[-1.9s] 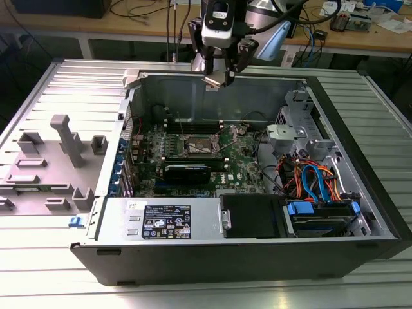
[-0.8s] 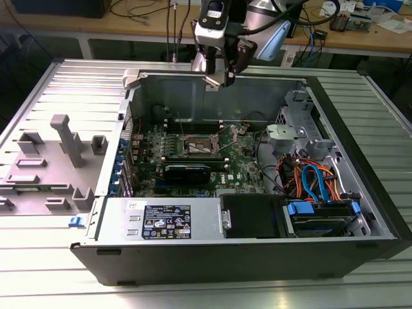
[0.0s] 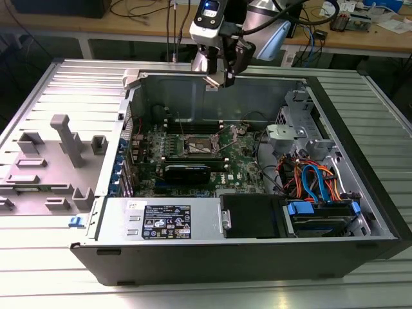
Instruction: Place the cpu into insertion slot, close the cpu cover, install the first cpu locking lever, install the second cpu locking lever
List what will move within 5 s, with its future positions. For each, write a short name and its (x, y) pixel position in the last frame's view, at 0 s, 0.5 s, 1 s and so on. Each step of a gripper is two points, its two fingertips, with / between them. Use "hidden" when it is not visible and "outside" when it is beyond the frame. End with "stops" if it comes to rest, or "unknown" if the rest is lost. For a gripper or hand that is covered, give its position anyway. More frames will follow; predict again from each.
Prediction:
silver cpu chip: (217, 79) (217, 80) (217, 80) (218, 80) (218, 81) (218, 81) (218, 81) (218, 82) (218, 82) (218, 86) (218, 89)
gripper: (227, 86)/(213, 75) (227, 86)/(213, 76) (226, 87)/(215, 76) (226, 89)/(216, 76) (225, 90)/(218, 77) (225, 90)/(218, 78) (225, 90)/(218, 78) (225, 90)/(218, 78) (223, 92)/(217, 79) (222, 95)/(216, 82) (221, 97)/(217, 84)

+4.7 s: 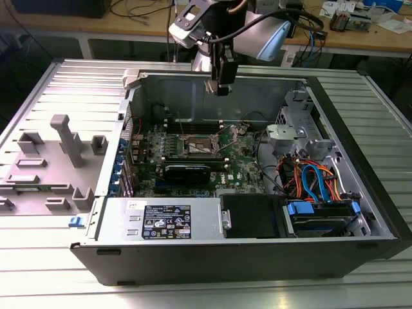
silver cpu chip: (218, 87) (218, 91) (218, 93) (218, 93) (218, 93) (218, 95) (217, 98) (216, 102) (214, 106) (211, 109) (205, 112)
gripper: (221, 95)/(217, 82) (220, 100)/(218, 87) (219, 102)/(218, 89) (219, 102)/(218, 89) (219, 102)/(218, 89) (219, 104)/(218, 91) (218, 107)/(218, 94) (217, 110)/(217, 97) (214, 114)/(214, 101) (213, 117)/(211, 104) (206, 120)/(205, 106)

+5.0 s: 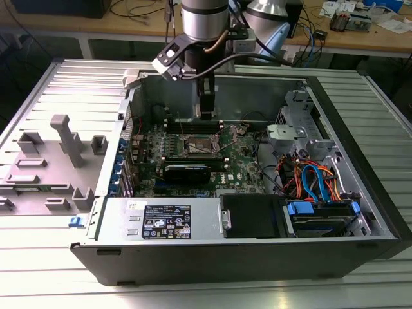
silver cpu chip: (205, 112) (204, 114) (203, 116) (202, 118) (202, 120) (202, 120) (202, 121) (202, 123) (202, 125) (202, 128) (202, 130)
gripper: (206, 120)/(205, 106) (206, 121)/(205, 108) (204, 124)/(203, 111) (204, 127)/(203, 114) (204, 127)/(203, 114) (204, 127)/(203, 114) (204, 128)/(203, 114) (204, 130)/(203, 117) (204, 134)/(203, 121) (204, 140)/(203, 126) (204, 141)/(202, 127)

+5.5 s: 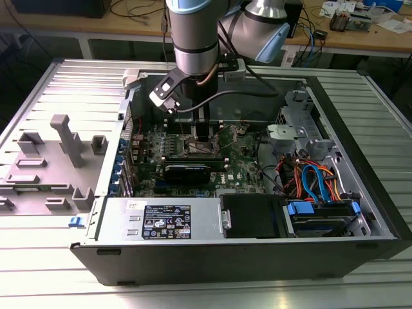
silver cpu chip: (202, 133) (201, 134) (201, 135) (201, 136) (201, 137) (201, 138) (200, 140) stops
gripper: (204, 141)/(202, 127) (204, 141)/(202, 128) (204, 141)/(202, 128) (204, 141)/(202, 128) (203, 144)/(202, 130) (202, 147)/(201, 133) (202, 148)/(201, 135) stops

